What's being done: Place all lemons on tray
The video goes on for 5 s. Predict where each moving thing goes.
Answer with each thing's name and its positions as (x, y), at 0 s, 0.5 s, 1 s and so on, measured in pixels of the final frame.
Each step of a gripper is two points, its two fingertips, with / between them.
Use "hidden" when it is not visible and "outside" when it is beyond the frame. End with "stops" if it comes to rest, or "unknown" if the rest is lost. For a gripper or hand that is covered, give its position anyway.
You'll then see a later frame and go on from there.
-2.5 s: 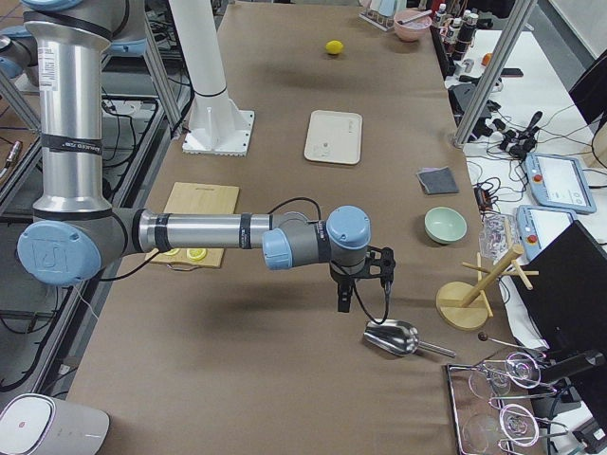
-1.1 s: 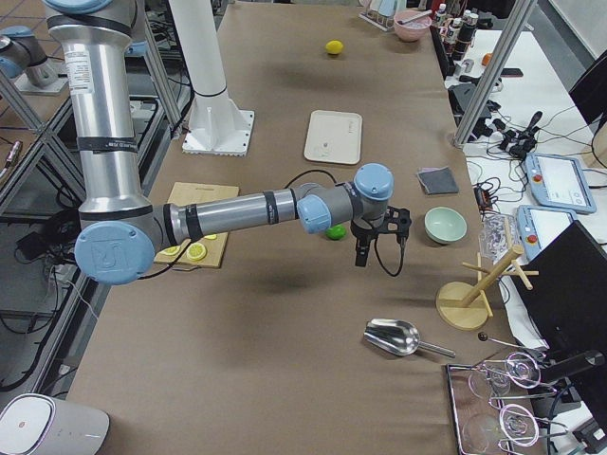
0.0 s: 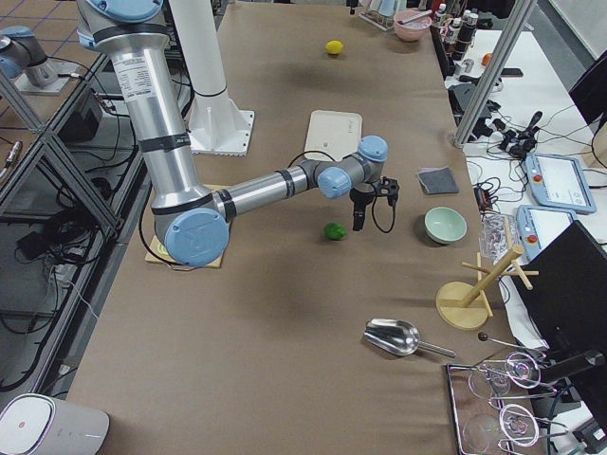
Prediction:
yellow lemon: (334, 47) (334, 47) (334, 47) (334, 47) (334, 47) (334, 46) (338, 44) (346, 39) (353, 33) (353, 47) (350, 63)
green lime: (335, 231) (335, 231) (335, 231) (334, 231) (333, 231) (332, 229) (336, 217) (348, 193) (360, 168) (358, 151) (348, 145)
robot's left gripper: (350, 7)/(353, 14) (346, 24)/(350, 33) (342, 33)/(346, 41) (336, 40)/(338, 48) (335, 42)/(336, 50) (335, 45)/(336, 52) (335, 43)/(335, 48) (339, 26)/(340, 31) (355, 20)/(357, 27) (353, 47)/(356, 54) (345, 72)/(347, 81)
robot's right gripper: (357, 209)/(356, 230) (352, 220)/(351, 241) (348, 219)/(348, 241) (344, 218)/(343, 238) (340, 226)/(339, 240) (337, 227)/(337, 238) (342, 219)/(342, 231) (360, 196)/(360, 208) (371, 165)/(372, 176) (365, 149)/(365, 159) (353, 140)/(353, 149)

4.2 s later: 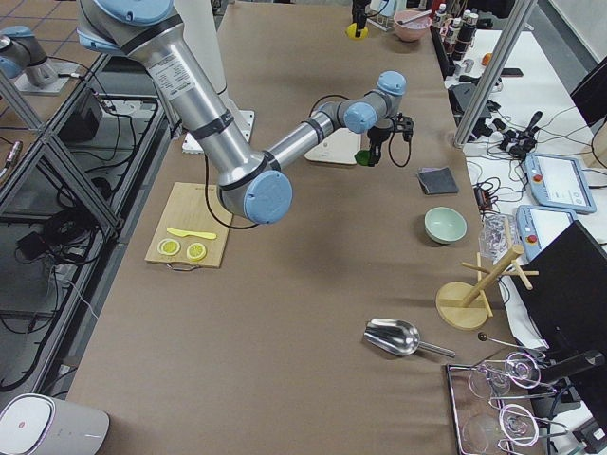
yellow lemon: (357, 31) (351, 59) hidden hidden hidden hidden (334, 115) stops
green lime: (365, 157) (353, 146) (343, 145) (334, 144) (334, 148) (334, 149) hidden hidden (334, 149) stops
robot's left gripper: (355, 30)/(358, 38) (349, 57)/(352, 66) (342, 84)/(344, 93) (338, 103)/(340, 112) (334, 111)/(336, 120) (333, 109)/(336, 120) (345, 97)/(349, 108) (363, 66)/(368, 75) (354, 36)/(357, 44) (330, 19)/(332, 27) (318, 14)/(320, 20)
robot's right gripper: (370, 156)/(371, 166) (359, 145)/(359, 154) (348, 140)/(348, 149) (338, 143)/(339, 151) (342, 143)/(343, 156) (360, 140)/(360, 157) (377, 153)/(378, 173) (374, 186)/(376, 207) (368, 224)/(372, 249) (364, 259)/(369, 288) (363, 276)/(363, 308)

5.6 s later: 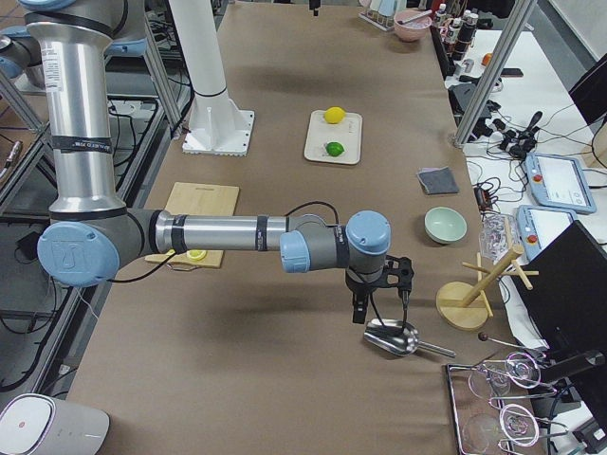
robot's left gripper: (314, 11)/(317, 17) (320, 10)/(324, 16) (335, 14)/(339, 19) (346, 16)/(351, 21) (350, 17)/(354, 22) (353, 20)/(356, 26) (355, 9)/(357, 15) (348, 5)/(349, 11) outside/(349, 5) outside outside

